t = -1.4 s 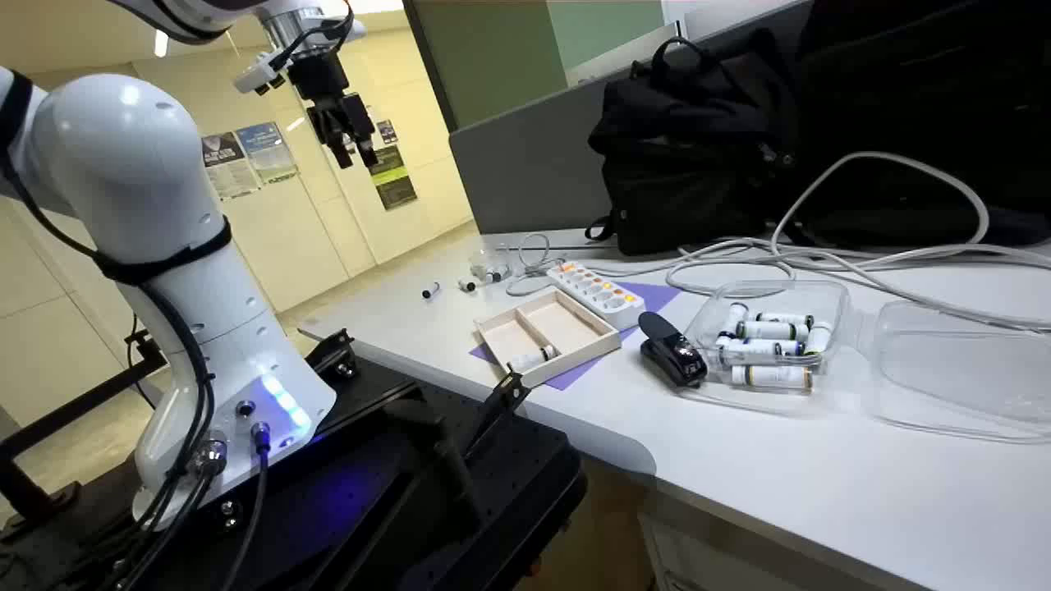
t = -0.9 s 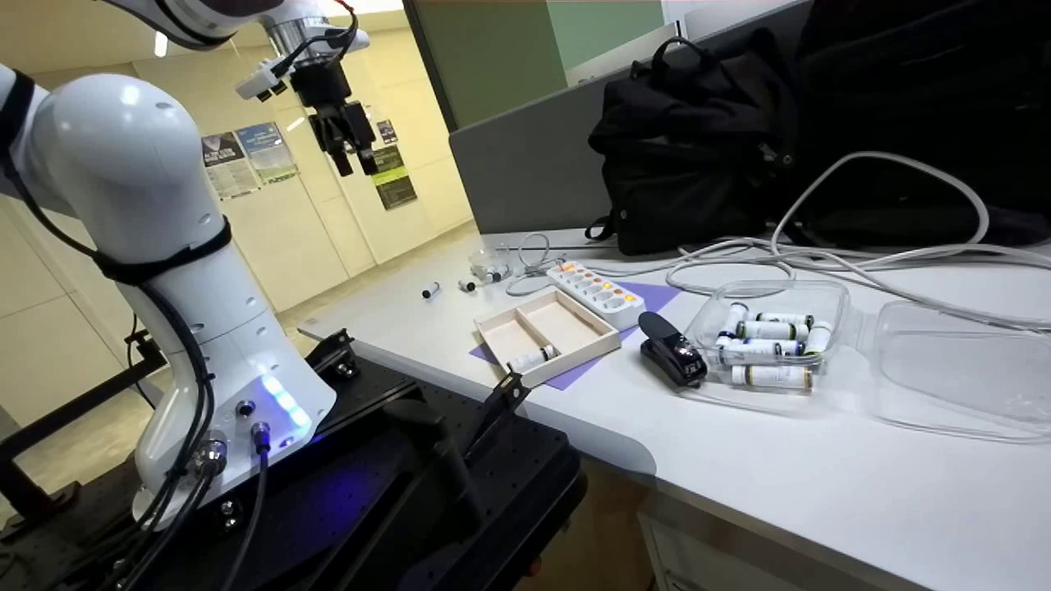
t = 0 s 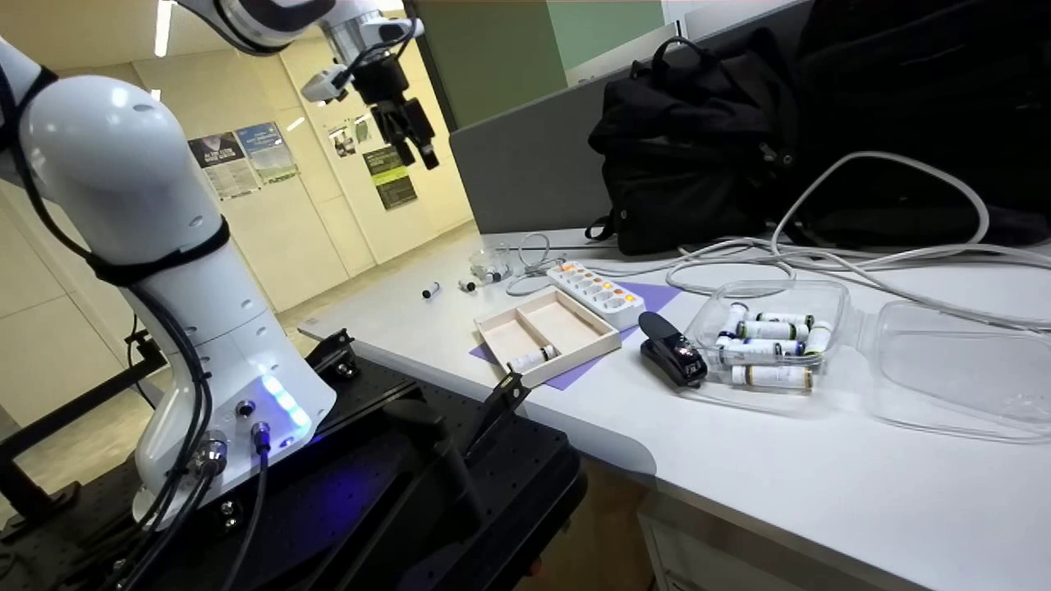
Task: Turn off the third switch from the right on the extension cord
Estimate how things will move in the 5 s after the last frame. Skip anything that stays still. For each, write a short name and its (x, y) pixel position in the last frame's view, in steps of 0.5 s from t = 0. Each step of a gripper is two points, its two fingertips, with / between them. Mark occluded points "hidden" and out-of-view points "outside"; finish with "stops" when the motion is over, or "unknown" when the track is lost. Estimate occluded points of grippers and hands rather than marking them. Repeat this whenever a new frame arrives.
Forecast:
gripper: (435, 165)/(412, 163) (548, 196)/(527, 189) (565, 213)/(545, 203) (585, 211)/(574, 199) (603, 245)/(600, 244) (603, 259)/(603, 259) (605, 265)/(605, 265) (612, 276)/(612, 276) stops

